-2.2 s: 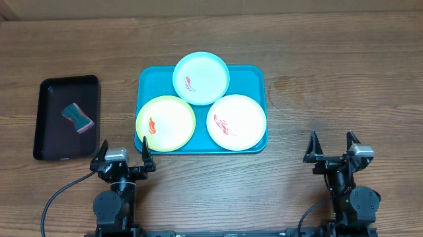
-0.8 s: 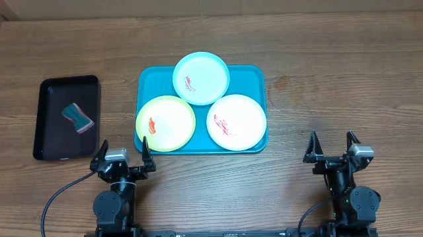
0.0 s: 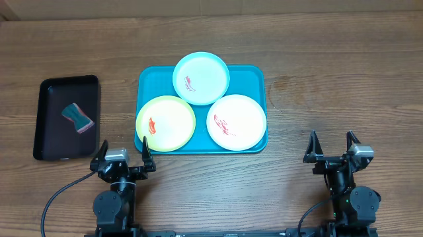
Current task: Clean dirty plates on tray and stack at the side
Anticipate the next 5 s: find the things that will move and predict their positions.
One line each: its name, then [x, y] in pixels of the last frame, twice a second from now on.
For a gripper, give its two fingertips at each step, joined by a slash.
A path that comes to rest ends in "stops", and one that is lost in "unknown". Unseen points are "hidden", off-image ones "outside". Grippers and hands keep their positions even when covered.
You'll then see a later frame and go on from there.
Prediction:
robot's left gripper: [107, 142]/[143, 138] [107, 142]/[143, 138] [107, 142]/[143, 138] [118, 130]/[153, 136] [91, 107]/[138, 112] [64, 99]/[103, 83] [52, 97]/[84, 78] [61, 112]/[89, 95] [53, 121]/[76, 101] [65, 126]/[84, 108] [61, 125]/[83, 107]

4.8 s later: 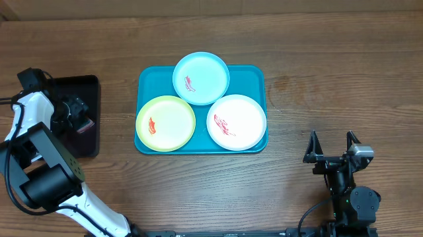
green and pink sponge: [78, 118] [78, 120] [77, 123] [75, 125] [77, 125] [77, 125] [77, 127] [78, 128] [79, 130] [58, 101] [71, 112]
robot's left gripper: [65, 127]/[84, 109] [64, 126]/[84, 110] [69, 127]/[82, 118] [82, 133]/[85, 131] [65, 131]/[89, 113] [72, 123]/[80, 117] [78, 133]/[86, 127] [64, 131]/[90, 114] [77, 124]/[77, 124] [52, 93]/[52, 92] [69, 105]/[69, 105]

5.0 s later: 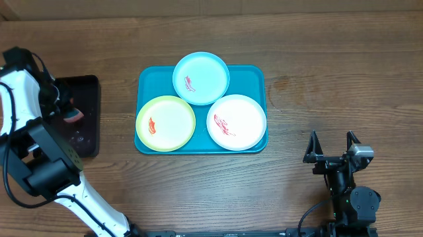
green and pink sponge: [71, 112] [52, 84] [56, 84] [121, 98] [168, 114] [169, 120] stops
robot's left gripper: [69, 105]/[69, 105] [50, 78]/[50, 78] [53, 71]/[53, 71] [135, 76]/[136, 76] [169, 114]/[169, 114] [159, 121]/[179, 115] [120, 89]/[148, 76] [105, 89]/[136, 73] stops
robot's right gripper: [313, 132]/[348, 132] [313, 132]/[348, 132] [313, 132]/[348, 132] [313, 132]/[348, 132] [313, 132]/[348, 132] [313, 132]/[348, 132] [313, 132]/[348, 132] [312, 130]/[345, 124] [325, 137]/[364, 116] [289, 75]/[306, 65] [200, 108]/[228, 110]

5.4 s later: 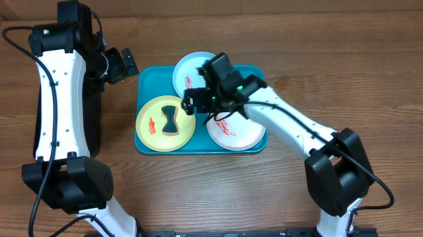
green and pink sponge: [170, 120] [170, 120] [170, 120] [170, 120] [170, 120] [170, 120] [161, 120] [152, 120] [146, 122] [144, 126] [152, 127]
robot's left gripper: [105, 89]/[136, 73] [107, 92]/[138, 76] [118, 93]/[148, 80] [138, 115]/[156, 108] [156, 121]/[172, 116] [160, 116]/[172, 113] [164, 121]/[172, 119] [147, 126]/[147, 126] [157, 113]/[158, 113] [141, 123]/[141, 123] [154, 123]/[154, 123]
robot's right gripper: [181, 106]/[208, 103] [183, 114]/[196, 111] [188, 114]/[199, 112] [193, 118]/[197, 117] [194, 120]/[197, 120] stops

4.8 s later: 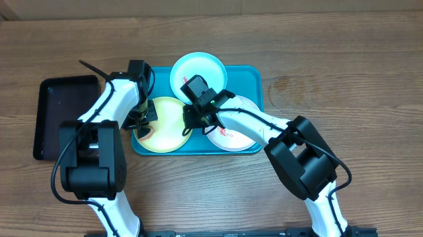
green and pink sponge: [143, 128] [164, 129] [153, 129] [118, 110] [94, 102] [89, 104] [89, 104] [93, 102] [103, 101] [117, 103] [119, 102]
yellow plate: [163, 124] [166, 124] [166, 124] [168, 121] [168, 92] [169, 78] [173, 90] [214, 84] [272, 74] [306, 82] [303, 90]
robot's left gripper: [139, 125]/[139, 125] [178, 127]/[178, 127] [143, 128]/[144, 128] [122, 95]/[123, 95] [78, 100]/[78, 100] [80, 99]/[80, 99] [81, 100]/[81, 99] [84, 99]/[84, 99] [104, 98]/[104, 97] [111, 97]/[111, 97] [111, 96]/[112, 96]
robot's right gripper: [192, 120]/[193, 120] [194, 119]/[195, 119] [194, 119]/[195, 119] [194, 117]/[194, 117] [193, 77]/[193, 77] [185, 70]/[185, 70] [190, 84]/[190, 84] [230, 72]/[230, 72] [308, 80]/[308, 80] [327, 100]/[330, 102] [321, 91]/[340, 106]

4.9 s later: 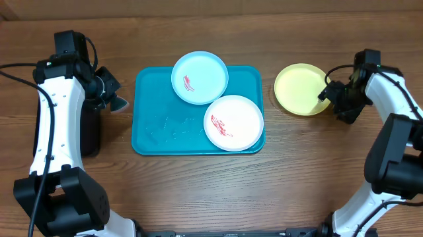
green and pink sponge: [118, 103] [123, 99] stops
light blue plate: [200, 78] [200, 78] [194, 80] [188, 82] [179, 86] [178, 86] [174, 92] [168, 101] stops
robot's left gripper: [112, 96]/[112, 96] [118, 92]/[118, 92] [121, 92]/[121, 92] [121, 92]/[121, 91] [121, 91]/[121, 91] [121, 92]/[122, 92] [121, 93]/[122, 93] [121, 93]/[122, 93] [121, 93]/[122, 93] [121, 93]/[122, 93] [132, 90]/[132, 90]
robot's right gripper: [320, 100]/[338, 115] [251, 48]/[276, 47] [215, 76]/[231, 73] [210, 81]/[216, 80] [199, 90]/[210, 86] [196, 79]/[208, 75] [200, 84]/[206, 82] [188, 98]/[199, 93] [182, 87]/[193, 81] [194, 88]/[198, 86] [197, 102]/[197, 102]

